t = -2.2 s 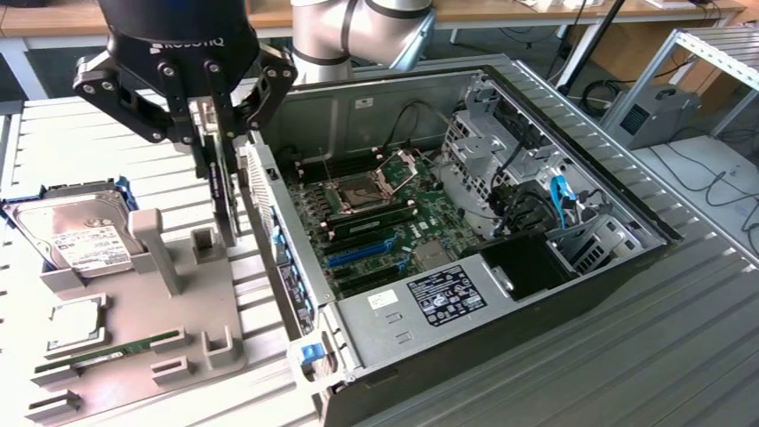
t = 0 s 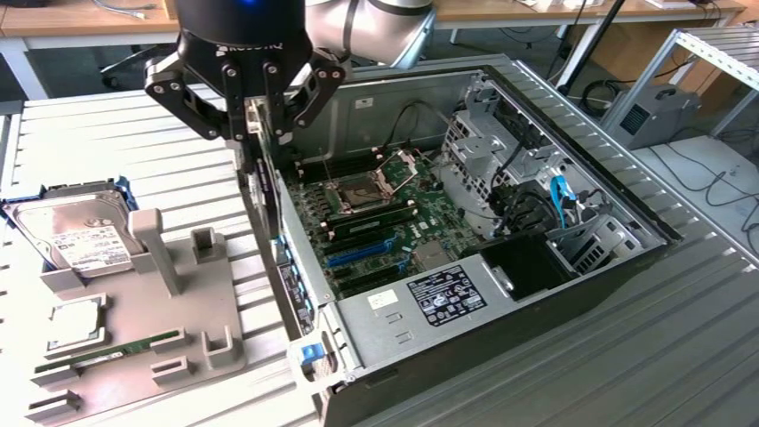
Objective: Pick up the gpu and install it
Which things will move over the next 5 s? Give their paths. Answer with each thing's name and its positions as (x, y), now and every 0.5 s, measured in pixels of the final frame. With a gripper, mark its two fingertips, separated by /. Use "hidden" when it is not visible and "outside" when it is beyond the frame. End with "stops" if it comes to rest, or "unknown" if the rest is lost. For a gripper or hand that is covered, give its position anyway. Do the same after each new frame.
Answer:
graphics card: (262, 168) (267, 168) (272, 168) (276, 167) (280, 167) (283, 167) (286, 167) (290, 166) (293, 166) (297, 166) (300, 165)
gripper: (273, 164)/(253, 167) (277, 163)/(258, 166) (282, 163)/(263, 166) (286, 163)/(267, 166) (290, 162)/(271, 165) (293, 162)/(274, 165) (297, 162)/(278, 165) (300, 161)/(282, 164) (303, 161)/(285, 164) (306, 161)/(288, 164) (309, 161)/(291, 164)

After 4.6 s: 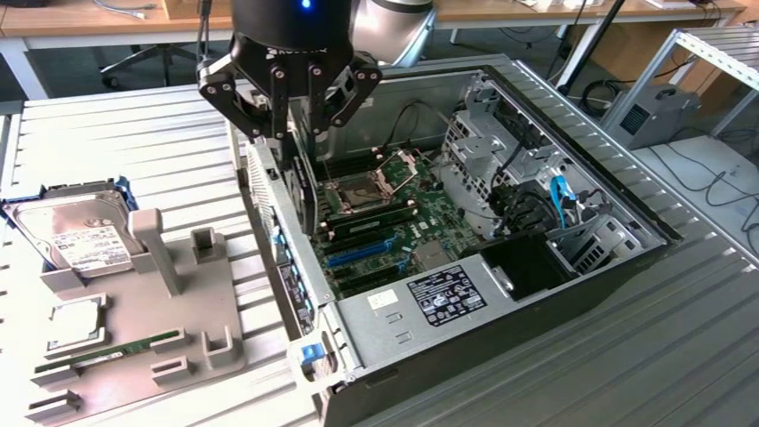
graphics card: (298, 166) (300, 165) (304, 165) (308, 165) (312, 164) (316, 164) (323, 164) (328, 163) (333, 163) (337, 162) (342, 161)
gripper: (306, 161)/(288, 164) (310, 161)/(292, 164) (313, 161)/(295, 164) (316, 161)/(299, 163) (320, 160)/(302, 163) (323, 160)/(306, 163) (330, 159)/(312, 162) (335, 159)/(319, 162) (340, 159)/(323, 162) (345, 159)/(328, 162) (349, 159)/(332, 162)

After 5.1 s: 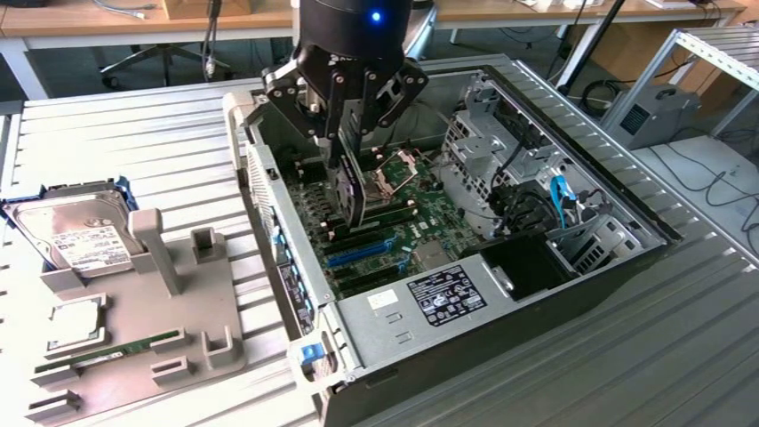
graphics card: (343, 161) (343, 164) (344, 168) (347, 171) (350, 174) (354, 175) (357, 176) (359, 177) (363, 177) (367, 178) (371, 178)
gripper: (350, 159)/(333, 161) (351, 162)/(335, 165) (352, 167)/(336, 169) (355, 170)/(339, 173) (358, 171)/(343, 174) (362, 173)/(346, 176) (364, 174)/(349, 177) (367, 175)/(352, 178) (371, 176)/(356, 179) (375, 177)/(360, 180) (378, 178)/(364, 180)

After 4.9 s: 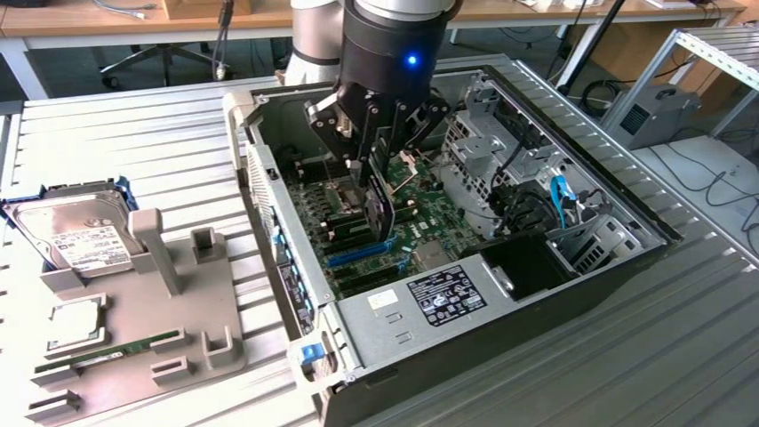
graphics card: (370, 178) (374, 178) (378, 177) (382, 177) (385, 176) (389, 176) (393, 174) (396, 174) (401, 173) (406, 172) (410, 172)
gripper: (377, 177)/(363, 180) (381, 178)/(367, 181) (385, 178)/(370, 181) (388, 178)/(374, 181) (392, 179)/(378, 181) (396, 179)/(382, 182) (400, 179)/(386, 182) (405, 179)/(392, 181) (410, 178)/(396, 181) (415, 178)/(401, 180) (419, 177)/(406, 180)

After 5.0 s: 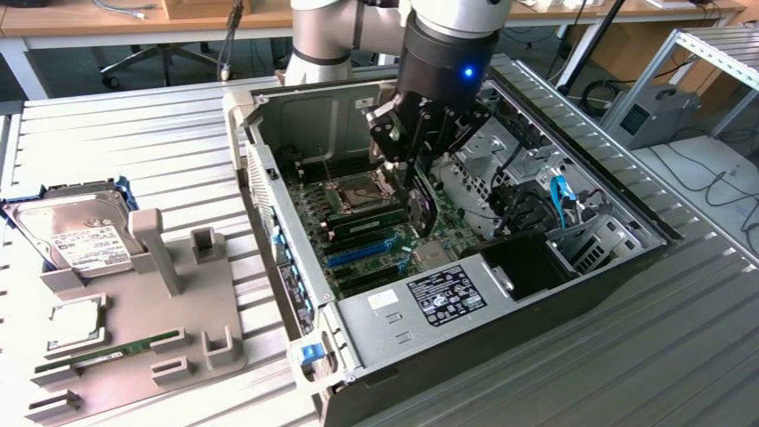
graphics card: (410, 172) (415, 171) (418, 170) (422, 168) (426, 168) (429, 167) stops
gripper: (419, 177)/(406, 180) (423, 177)/(411, 179) (429, 176)/(416, 179) (433, 176)/(420, 179) (437, 176)/(425, 178) (440, 175)/(428, 178) stops

